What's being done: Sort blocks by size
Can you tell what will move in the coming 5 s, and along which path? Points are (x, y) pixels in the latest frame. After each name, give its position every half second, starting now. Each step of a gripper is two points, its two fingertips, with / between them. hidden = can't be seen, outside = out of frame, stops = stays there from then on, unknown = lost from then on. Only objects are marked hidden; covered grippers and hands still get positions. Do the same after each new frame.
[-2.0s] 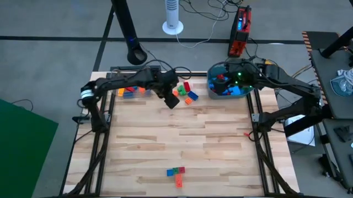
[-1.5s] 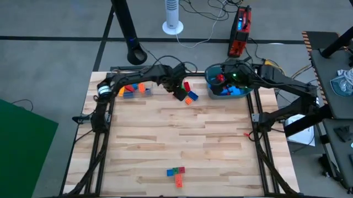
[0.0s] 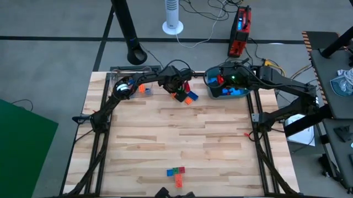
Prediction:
left gripper: (180, 91)/(170, 96) (179, 91)/(172, 96) (178, 92)/(173, 96) (178, 92)/(173, 96) (175, 85)/(170, 88) (162, 77)/(157, 81) (141, 77)/(136, 80) (133, 82)/(127, 86) (135, 84)/(126, 90) (137, 87)/(126, 93) (139, 91)/(126, 98)
right gripper: (221, 81)/(226, 86) (221, 81)/(226, 86) (220, 82)/(225, 88) (220, 83)/(224, 88) (220, 83)/(224, 88) (220, 83)/(224, 89) (220, 83)/(224, 89) (216, 85)/(221, 90) (207, 87)/(213, 92) (197, 90)/(205, 95) (189, 95)/(198, 100)

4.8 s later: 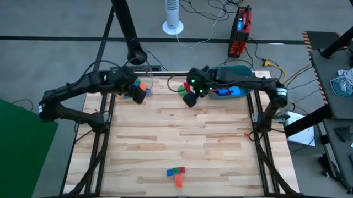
small orange block: hidden hidden hidden (188, 102) (188, 104) (187, 107) hidden hidden hidden (168, 95) (165, 95)
left gripper: (138, 88)/(126, 96) (140, 95)/(126, 100) (141, 97)/(126, 102) (140, 95)/(125, 102) (140, 94)/(125, 102) (140, 94)/(125, 102) (141, 94)/(125, 102) (142, 92)/(128, 101) (145, 87)/(137, 98) (148, 81)/(147, 94) (161, 89)/(161, 102)
right gripper: (192, 92)/(200, 96) (186, 101)/(195, 105) (183, 98)/(194, 102) (183, 98)/(192, 103) (183, 100)/(191, 104) (183, 103)/(191, 107) (183, 105)/(190, 109) (183, 105)/(188, 108) (176, 99)/(178, 103) (169, 93)/(168, 98) (167, 93)/(164, 97)

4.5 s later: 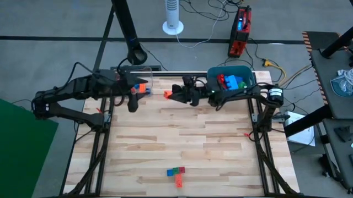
small orange block: (168, 95) (165, 95) (164, 96) (164, 96) (161, 93) hidden (120, 81) (120, 81) hidden (120, 81) (120, 81)
left gripper: (148, 81)/(147, 94) (161, 89)/(161, 102) (169, 90)/(169, 103) (169, 92)/(167, 101) (152, 87)/(148, 94) (132, 82)/(125, 86) (128, 80)/(119, 83) (133, 81)/(125, 87) (146, 87)/(150, 96) (151, 96)/(156, 103) (152, 96)/(157, 102)
right gripper: (169, 93)/(168, 98) (167, 93)/(164, 97) (166, 94)/(164, 98) (165, 95)/(163, 99) (167, 96)/(164, 100) (169, 102)/(167, 105) (168, 106)/(166, 108) (174, 101)/(175, 104) (188, 92)/(198, 96) stops

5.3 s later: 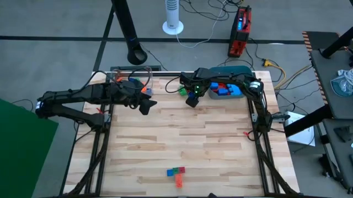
long blue block: (193, 96) (193, 96) (193, 96) (193, 96) (193, 96) (193, 96) (193, 96) (189, 101) (183, 108) (174, 116) (174, 116)
left gripper: (152, 96)/(157, 102) (152, 96)/(157, 102) (152, 96)/(157, 102) (152, 96)/(158, 102) (152, 95)/(158, 102) (152, 94)/(158, 101) (152, 94)/(158, 101) (155, 99)/(158, 108) (160, 104)/(160, 114) (169, 103)/(167, 115) (175, 108)/(172, 120)
right gripper: (190, 94)/(197, 98) (190, 92)/(196, 97) (191, 91)/(199, 96) (193, 91)/(201, 96) (194, 90)/(202, 95) (188, 92)/(197, 96) (188, 95)/(194, 94) (186, 100)/(191, 101) (182, 105)/(185, 110) (174, 113)/(176, 120) (174, 113)/(176, 120)

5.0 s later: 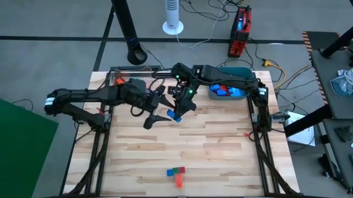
long blue block: (174, 116) (175, 117) (166, 114) (155, 106) (138, 84) hidden hidden hidden hidden hidden hidden
left gripper: (175, 108)/(172, 120) (173, 112)/(170, 118) (165, 110)/(161, 115) (154, 103)/(150, 107) (138, 83)/(133, 87) (138, 87)/(129, 92) (139, 90)/(134, 96) (141, 90)/(144, 96) (141, 89)/(145, 95) (143, 88)/(147, 94) (145, 89)/(149, 94)
right gripper: (174, 113)/(176, 120) (175, 114)/(176, 121) (175, 108)/(177, 114) (176, 102)/(178, 107) (179, 97)/(180, 103) (180, 98)/(186, 103) (179, 96)/(190, 101) (178, 91)/(189, 95) (177, 89)/(187, 94) (176, 91)/(185, 95) (176, 91)/(184, 96)

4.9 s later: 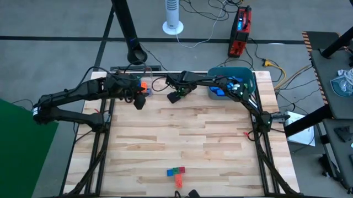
green block: hidden hidden hidden (179, 91) (180, 91) (180, 94) (180, 95) (181, 97) (183, 103) stops
right gripper: (176, 91)/(184, 96) (176, 92)/(184, 96) (175, 93)/(184, 96) (176, 86)/(189, 88) (175, 90)/(188, 90) (176, 93)/(187, 94) (174, 88)/(186, 90) (176, 89)/(187, 91) (178, 94)/(189, 96) (178, 95)/(188, 98) (179, 103)/(189, 106)

